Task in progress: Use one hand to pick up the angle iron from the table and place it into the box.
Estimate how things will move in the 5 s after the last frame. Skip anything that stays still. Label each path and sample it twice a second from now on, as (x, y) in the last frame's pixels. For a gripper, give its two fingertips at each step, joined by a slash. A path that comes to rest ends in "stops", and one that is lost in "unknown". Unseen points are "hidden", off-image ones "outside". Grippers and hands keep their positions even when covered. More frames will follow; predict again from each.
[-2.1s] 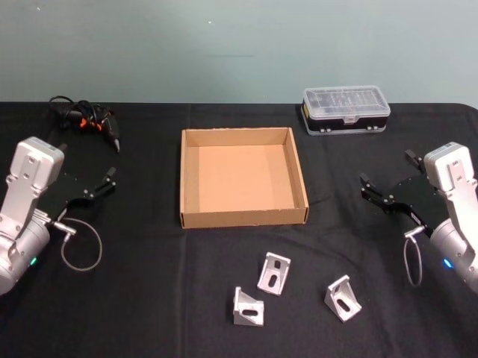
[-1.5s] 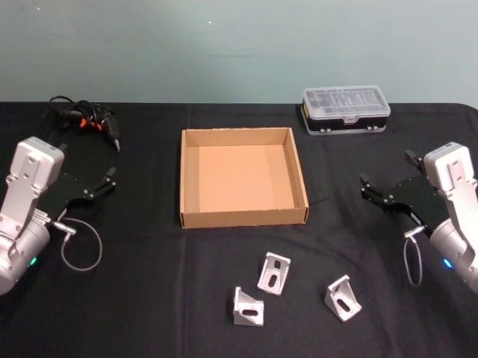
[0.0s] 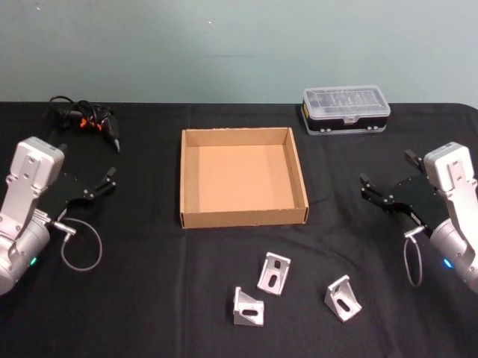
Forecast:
robot's right gripper: (365, 178)/(408, 155) (369, 164)/(413, 140) (359, 181)/(403, 155) (338, 244)/(374, 220) (346, 285)/(380, 261) (339, 307)/(370, 279) (331, 309)/(360, 280) (325, 308)/(353, 278) (320, 304)/(348, 273) (321, 305)/(345, 278) (324, 296)/(338, 280)

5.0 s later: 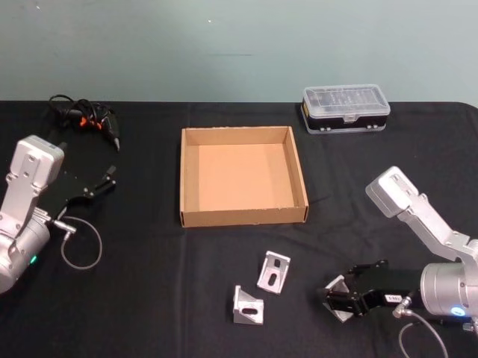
silver angle bracket: (341, 298) (339, 279) (329, 245) (313, 200) (297, 156) (287, 163) (280, 171) (275, 177) (271, 184) stops
robot's right gripper: (324, 296)/(338, 280) (323, 288)/(337, 272) (317, 239)/(332, 222) (301, 184)/(317, 167) (280, 150)/(296, 134) (269, 156)/(284, 142) (265, 167)/(278, 155) (260, 174)/(274, 160) (255, 171)/(282, 146) (263, 182)/(290, 148) (265, 242)/(283, 200)

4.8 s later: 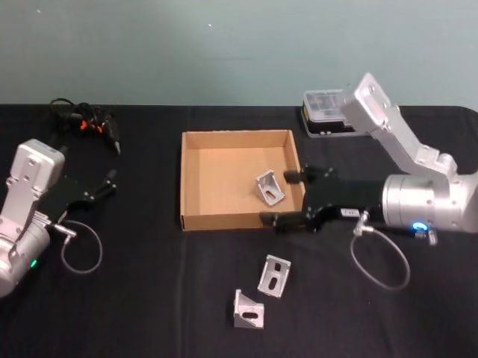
silver angle bracket: (274, 274) (274, 274) (274, 274) (274, 274) (274, 274) (274, 275) (273, 271) (267, 238) (243, 184) (230, 175) (225, 185)
robot's right gripper: (265, 215)/(288, 175) (274, 275)/(288, 232) (281, 290)/(295, 250) (274, 285)/(288, 247) (270, 281)/(284, 245) (272, 274)/(280, 254) (278, 266)/(279, 262) (271, 224)/(273, 220) (248, 175)/(250, 171) (234, 169)/(236, 166) (226, 177)/(228, 174)

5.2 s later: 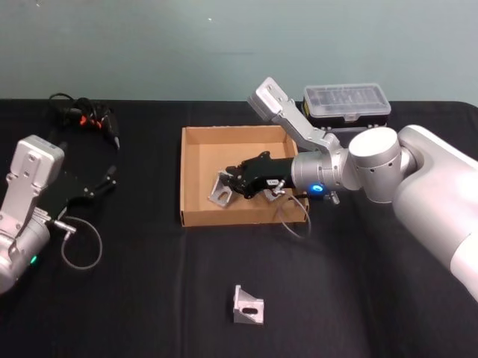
robot's right gripper: (225, 181)/(229, 175) (218, 176)/(233, 156) (221, 175)/(247, 143) (217, 176)/(244, 142) (223, 175)/(250, 140) (216, 242)/(232, 194) (254, 330)/(259, 276) (259, 343)/(264, 292) (249, 330)/(254, 282) (237, 322)/(243, 276) (231, 321)/(236, 275)

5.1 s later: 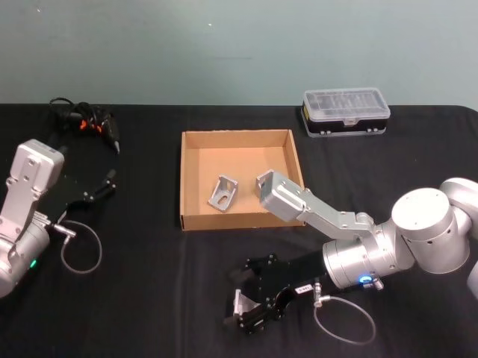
silver angle bracket: (247, 308) (247, 308) (246, 288) (252, 196) (250, 156) (241, 154) (238, 157) (240, 166) (241, 170) stops
robot's right gripper: (230, 321)/(236, 275) (228, 315)/(232, 281) (227, 293)/(230, 272) (234, 198)/(242, 178) (235, 149)/(246, 134) (223, 147)/(234, 133) (221, 149)/(232, 136) (224, 158)/(237, 142) (224, 151)/(250, 121) (264, 142)/(298, 111) (315, 162)/(355, 133)

